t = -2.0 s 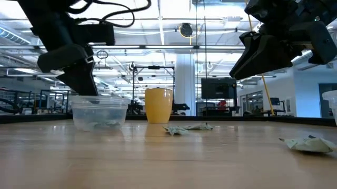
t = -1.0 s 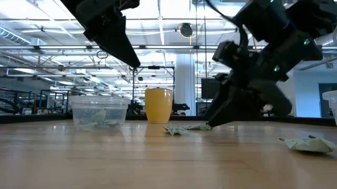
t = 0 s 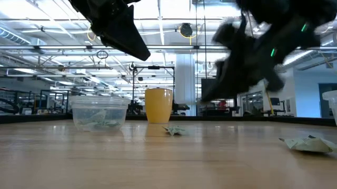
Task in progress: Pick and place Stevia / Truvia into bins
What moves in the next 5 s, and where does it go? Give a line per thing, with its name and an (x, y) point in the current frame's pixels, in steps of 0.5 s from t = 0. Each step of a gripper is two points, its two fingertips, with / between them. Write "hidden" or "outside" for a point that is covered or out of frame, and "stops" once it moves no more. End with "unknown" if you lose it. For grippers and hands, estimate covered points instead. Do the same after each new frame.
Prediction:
green sweetener packet: (196, 101) (275, 43) hidden hidden hidden hidden hidden hidden hidden hidden hidden
robot's left gripper: (148, 59)/(150, 56) (147, 59)/(150, 57) (148, 59)/(150, 56) (148, 58)/(151, 55) (161, 49)/(163, 45) (178, 100)/(180, 100) (179, 113)/(181, 114) (180, 113)/(182, 114) (177, 128)/(180, 131) (184, 114)/(184, 114) (181, 93)/(182, 92)
robot's right gripper: (205, 101)/(205, 101) (291, 37)/(290, 37) outside outside outside (311, 10)/(299, 17) (281, 10)/(274, 12) (266, 10)/(261, 12) stops

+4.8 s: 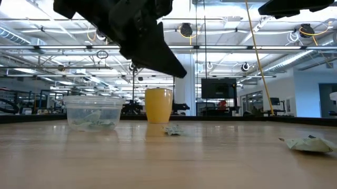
green sweetener packet: (174, 130) (174, 130) (174, 130) (167, 129) (132, 92) (101, 96) (97, 113) (102, 119) stops
robot's left gripper: (184, 77)/(185, 77) (174, 120)/(175, 123) (171, 128)/(172, 129) (166, 132)/(166, 132) (145, 80)/(145, 80) (93, 95)/(92, 95) (100, 102)/(100, 103) (104, 101)/(103, 102) (104, 101)/(104, 102) (109, 99)/(109, 100) (110, 99)/(109, 100)
robot's right gripper: (266, 10)/(261, 12) (267, 9)/(261, 12) (267, 10)/(261, 12) (267, 10)/(261, 12) (267, 10)/(261, 13) (268, 13)/(262, 15) (265, 22)/(257, 25) (268, 21)/(256, 26) (276, 17)/(249, 25) (322, 100)/(277, 102) (333, 155)/(291, 147)

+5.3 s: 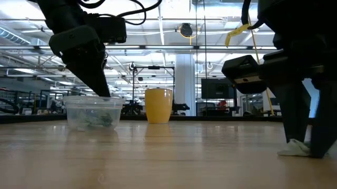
robot's left gripper: (110, 99)/(109, 100) (110, 99)/(109, 99) (122, 93)/(123, 91) (150, 70)/(154, 64) (170, 45)/(174, 35) (171, 43)/(176, 32) (171, 43)/(176, 32) (171, 43)/(176, 32) (170, 43)/(173, 34) (111, 1)/outside (79, 9)/outside
robot's right gripper: (315, 158)/(301, 155) (285, 67)/(284, 67) (322, 48)/(322, 48) outside outside outside outside outside outside outside outside

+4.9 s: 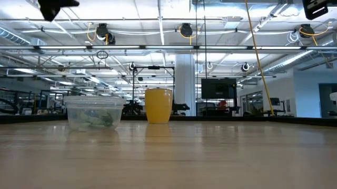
robot's left gripper: (80, 3)/outside (74, 36)/(71, 27) (70, 40)/(64, 31) (56, 16)/(42, 6) (50, 10)/outside (53, 12)/(39, 2) (54, 11)/(39, 1) (54, 11)/(39, 2) (56, 29)/(43, 23) stops

